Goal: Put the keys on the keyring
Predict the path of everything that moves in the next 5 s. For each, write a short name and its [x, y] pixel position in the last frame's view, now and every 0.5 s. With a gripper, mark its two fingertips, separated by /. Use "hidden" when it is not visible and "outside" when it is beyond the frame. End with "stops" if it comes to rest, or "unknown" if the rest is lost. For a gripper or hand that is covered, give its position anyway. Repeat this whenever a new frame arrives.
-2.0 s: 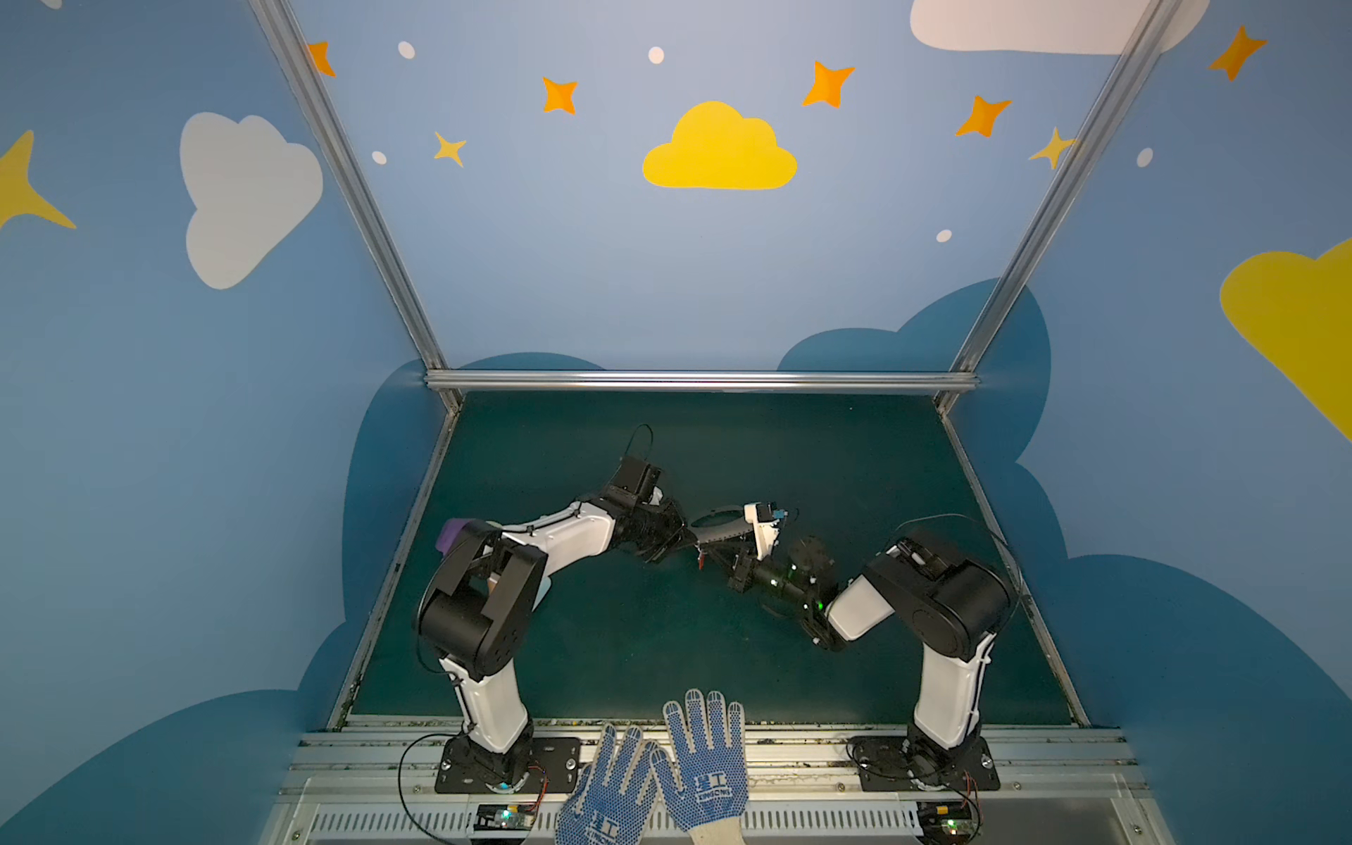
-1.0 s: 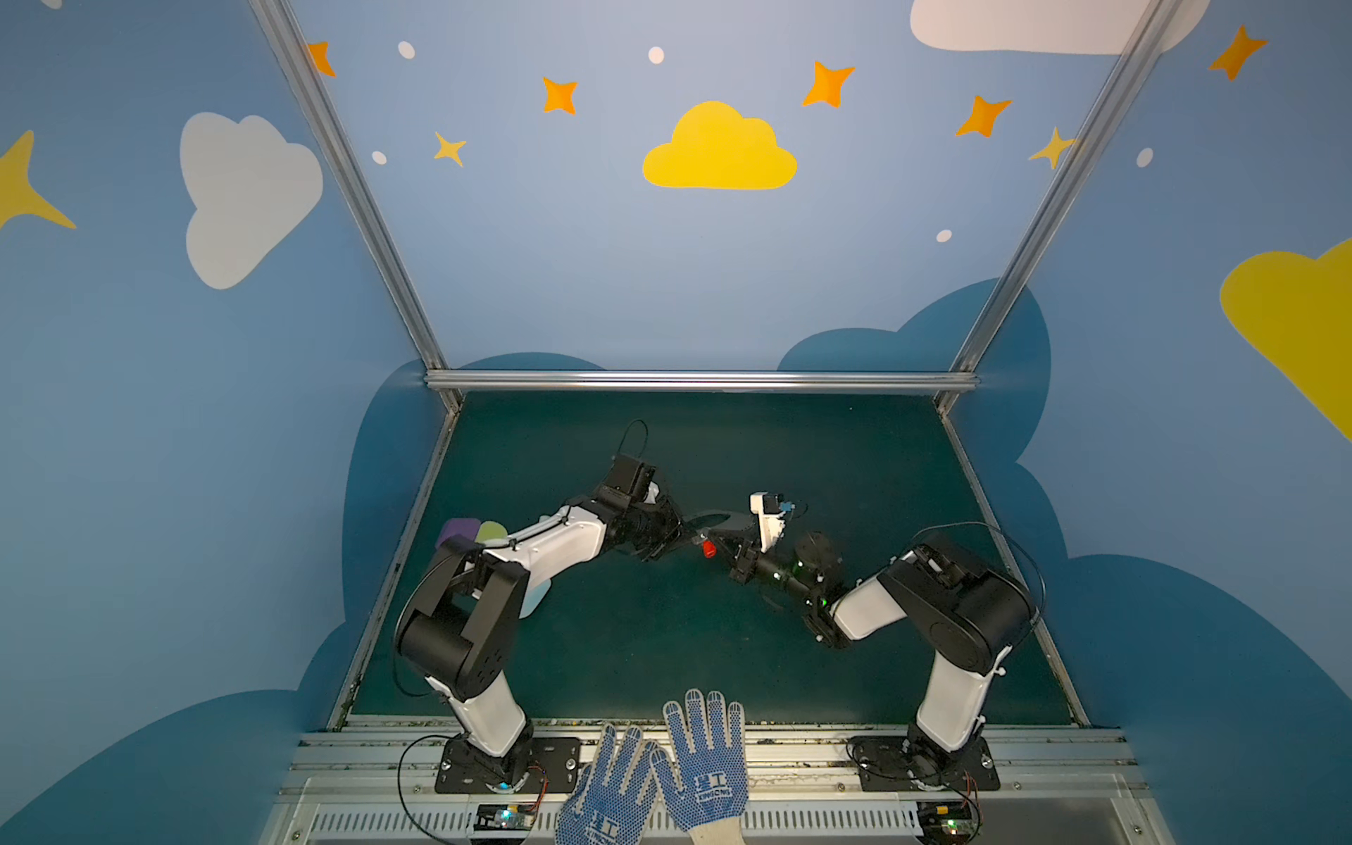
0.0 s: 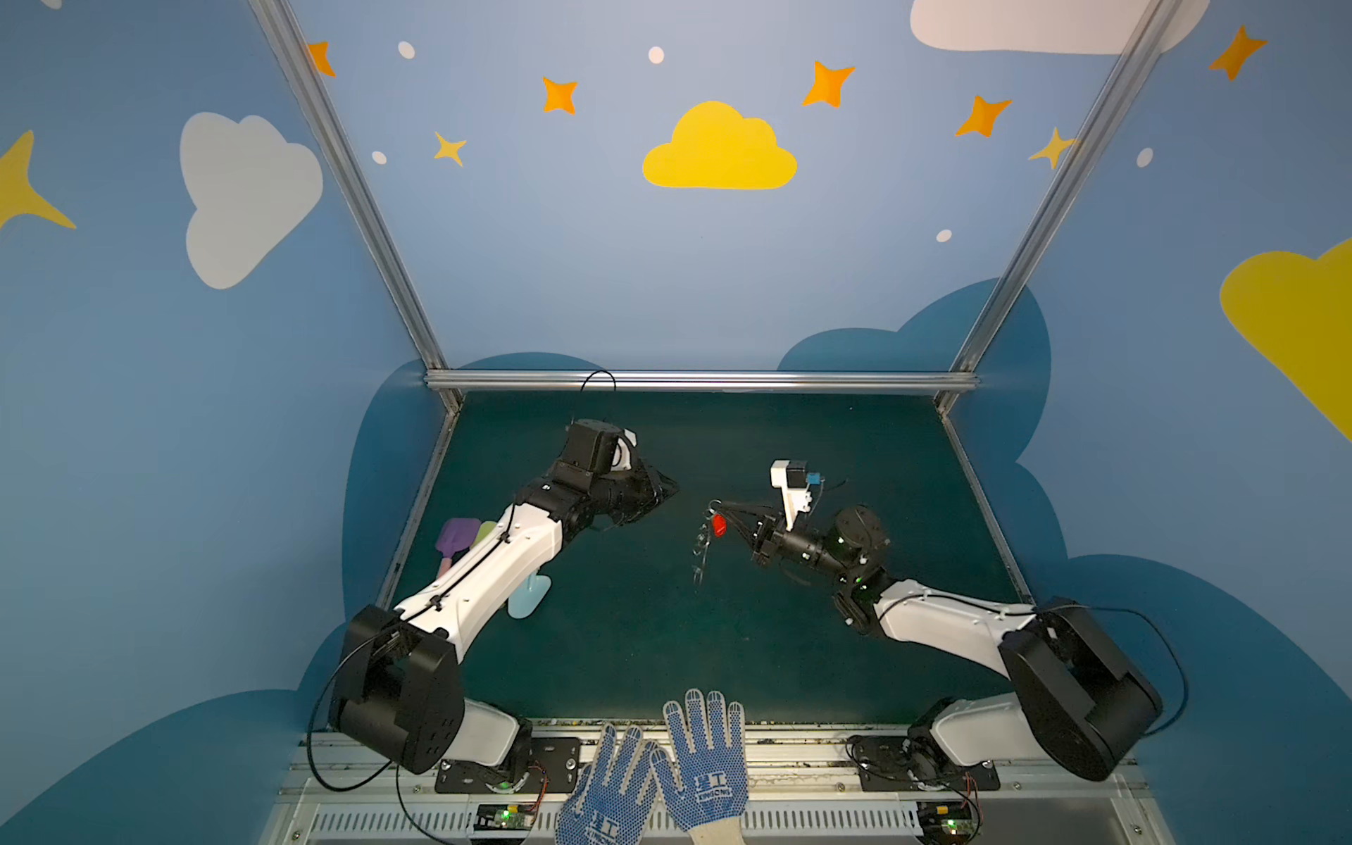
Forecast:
metal keyring plate with small rings: [703, 543] [725, 515] [719, 523] [721, 526] [722, 538] [727, 524] [723, 529] [719, 523] [711, 525] [705, 528] [701, 530]
left gripper: [676, 486]/[672, 494] [695, 468]/[691, 476] [713, 470]/[711, 476] [722, 477]/[720, 484] [726, 482]/[724, 492] [731, 486]/[727, 501] [731, 487]/[728, 499] [728, 489]/[726, 496] [721, 489]/[719, 496] stops
right gripper: [714, 503]/[714, 509] [730, 489]/[730, 495] [731, 487]/[731, 493] [731, 487]/[731, 494] [731, 486]/[731, 494] [731, 486]/[733, 494] [732, 488]/[733, 495] [738, 486]/[737, 496] [732, 495]/[730, 506] [702, 517]/[701, 529] [707, 499]/[709, 509]

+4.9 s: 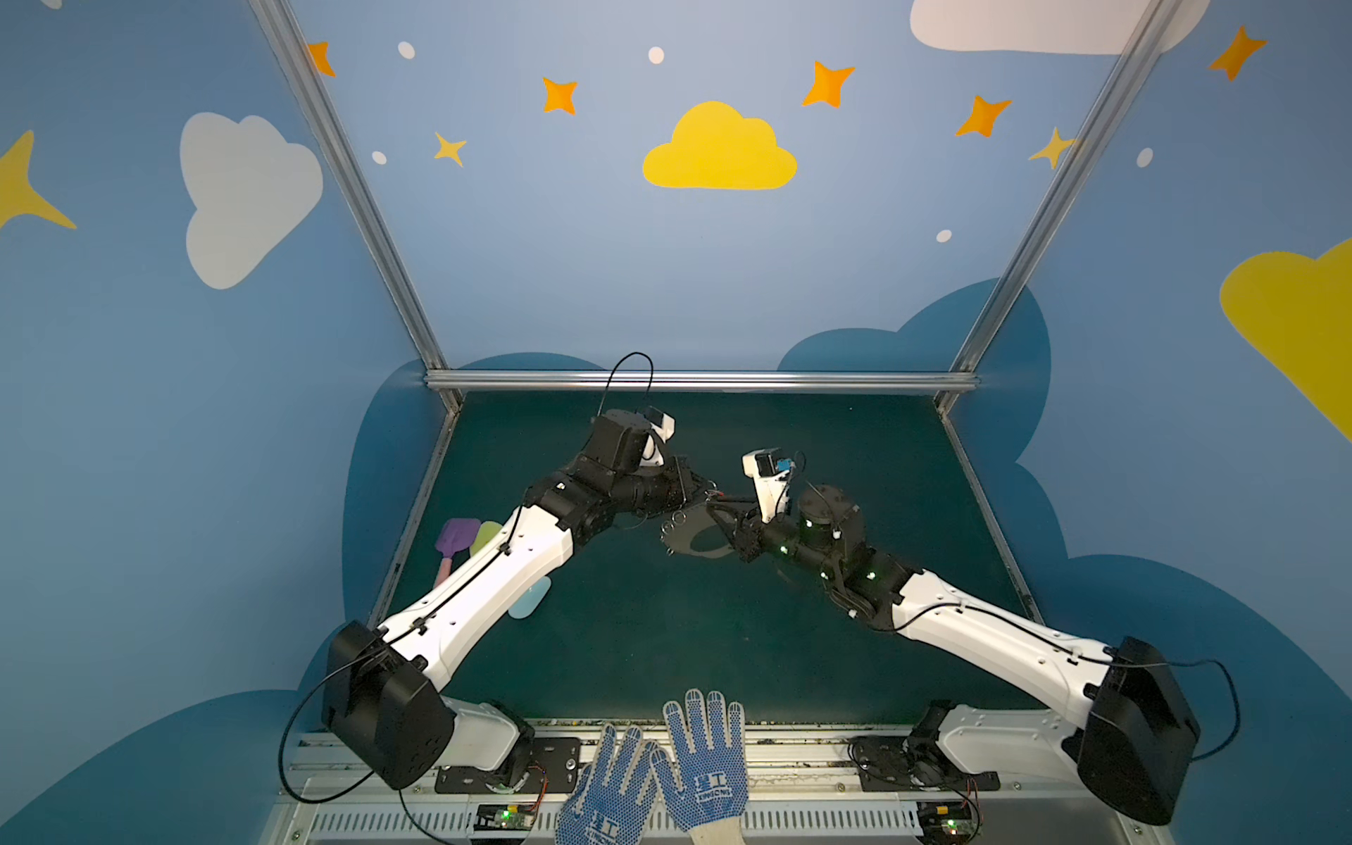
metal keyring plate with small rings: [701, 530] [701, 526] [702, 527] [703, 528] [710, 541] [716, 549] stops
left gripper: [712, 486]/[710, 494] [712, 486]/[710, 492] [708, 486]/[706, 493] [710, 490]/[708, 496] [710, 503]/[708, 509] [703, 492]/[699, 501] [711, 512]/[706, 522] [712, 534]/[708, 546] [727, 529]/[722, 544] stops
right gripper: [708, 499]/[710, 509] [706, 501]/[706, 509] [712, 495]/[710, 503] [716, 496]/[716, 505] [720, 509]/[720, 518] [729, 518]/[729, 526] [738, 519]/[738, 528] stops

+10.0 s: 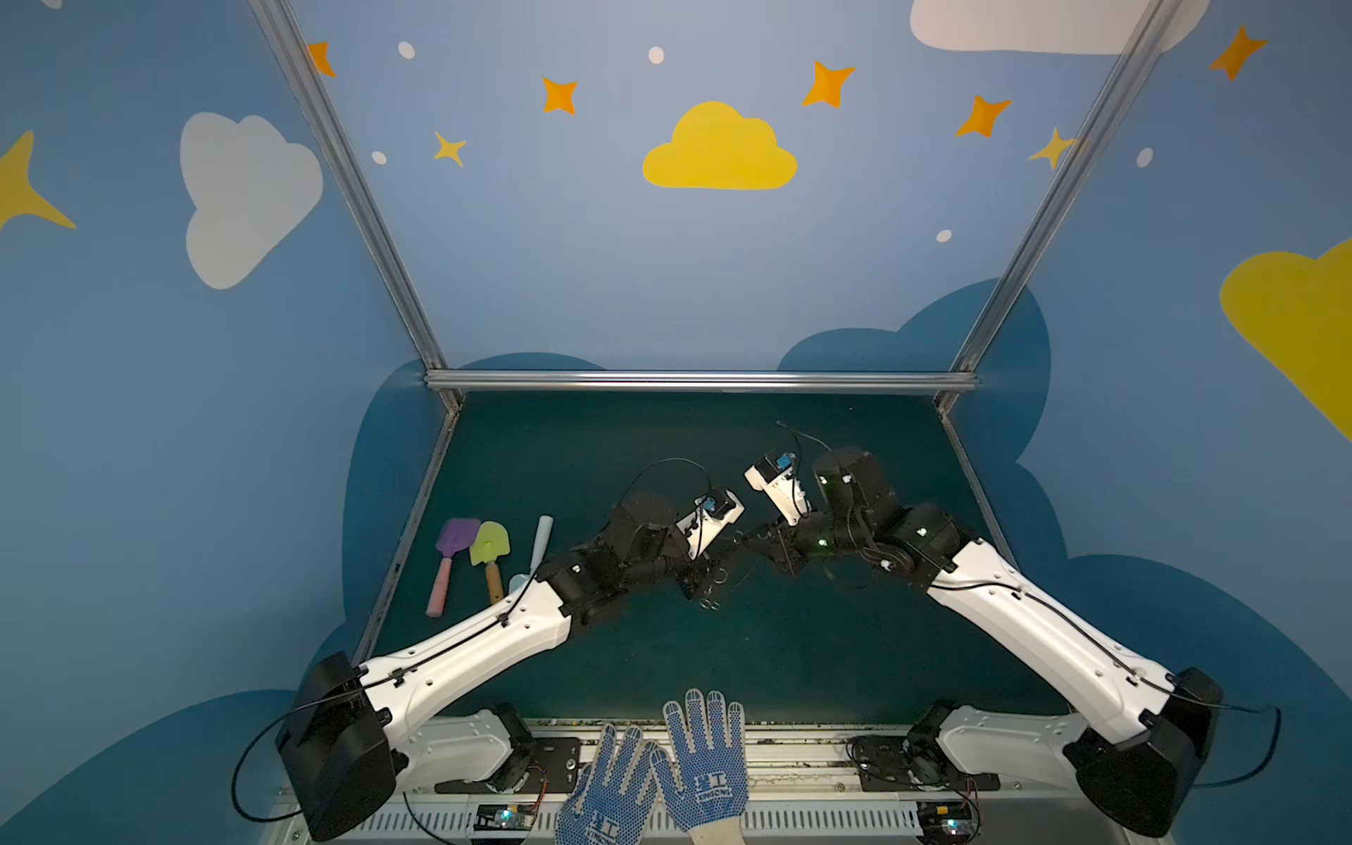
left gripper: [733, 543]/[723, 562] [726, 541]/[715, 559] [723, 541]/[713, 555] [726, 541]/[717, 554] [730, 541]/[721, 555] [728, 542]/[716, 558] [718, 544]/[707, 561] [716, 542]/[707, 558] [715, 551]/[708, 564] [714, 568]/[708, 579] [727, 561]/[721, 573]

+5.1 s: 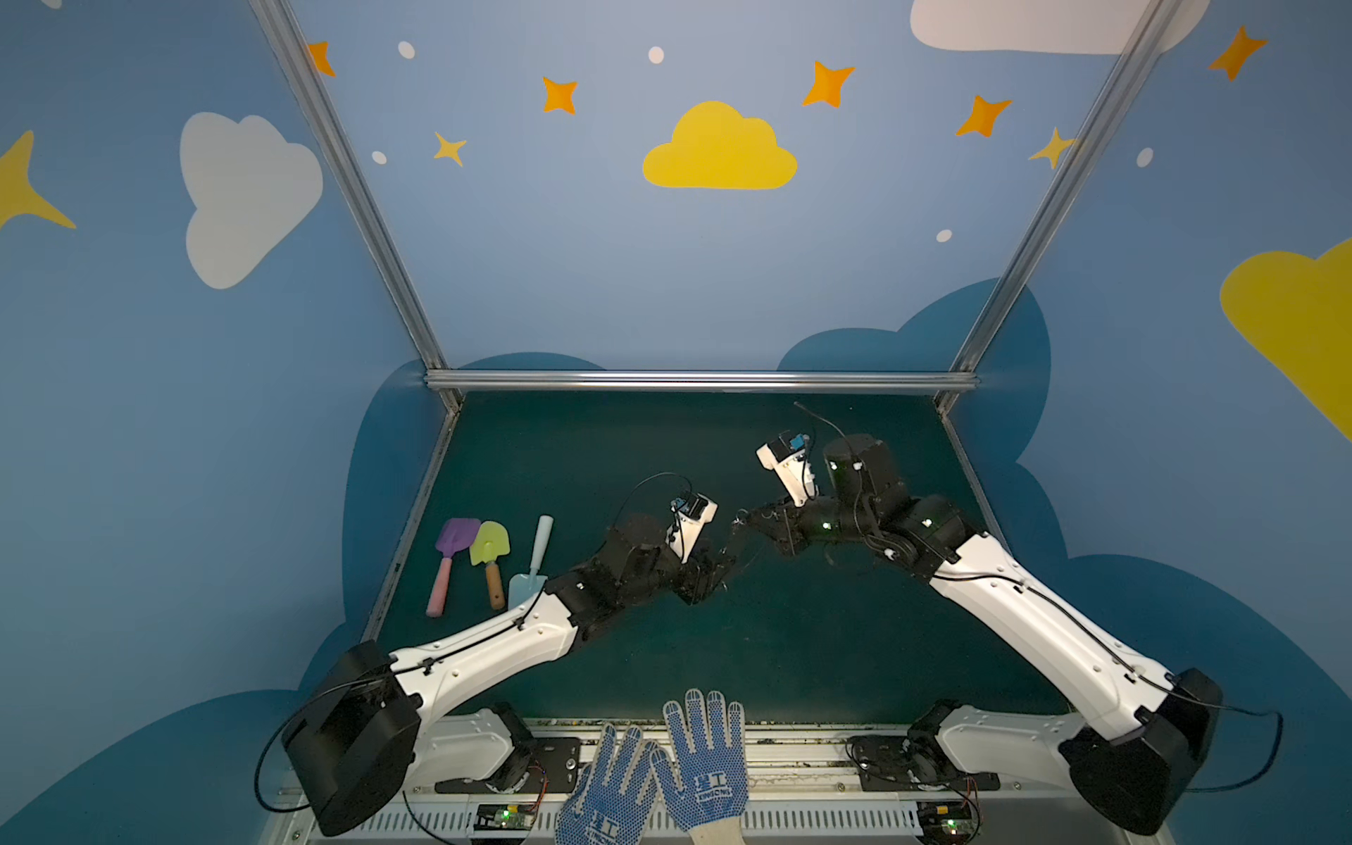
metal keyring plate with small rings: [729, 551] [731, 548] [733, 539] [736, 525] [739, 520] [749, 521] [765, 526] [734, 541] [718, 535] [744, 552] [750, 553]
key with red tag: hidden hidden hidden [701, 505] hidden hidden [729, 520] [700, 530] [677, 516] [688, 517] [695, 520]
left gripper: [731, 558]/[725, 570] [738, 547]/[732, 561] [731, 543]/[725, 553] [729, 527]/[727, 534] [733, 522]/[731, 528] [704, 518]/[702, 534] [666, 522]/[662, 545] [659, 519]/[657, 545] [662, 517]/[660, 542] [669, 512]/[667, 537] [646, 484]/[654, 507]
right gripper: [748, 515]/[748, 524] [748, 511]/[748, 520] [764, 501]/[764, 509] [775, 526]/[775, 536] [773, 508]/[773, 517] [781, 507]/[781, 516] [789, 506]/[790, 515] [755, 514]/[757, 523] [740, 510]/[742, 518] [775, 529]/[779, 539] [819, 511]/[815, 525]

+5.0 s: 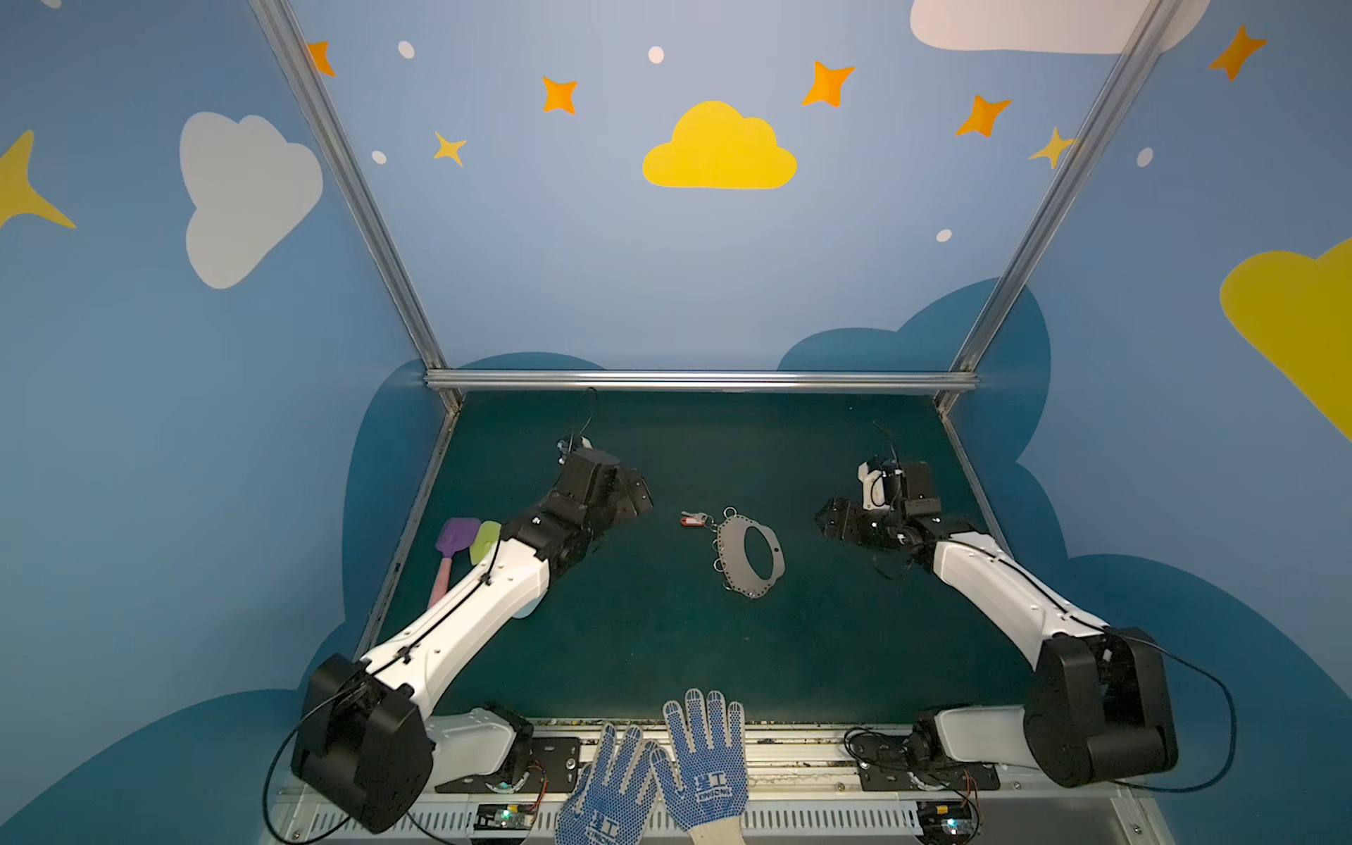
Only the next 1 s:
left gripper: [644, 482]/[653, 505] [609, 497]/[613, 521] [570, 515]/[570, 541]
right gripper: [822, 509]/[818, 524] [837, 518]/[835, 534] [853, 524]/[853, 543]

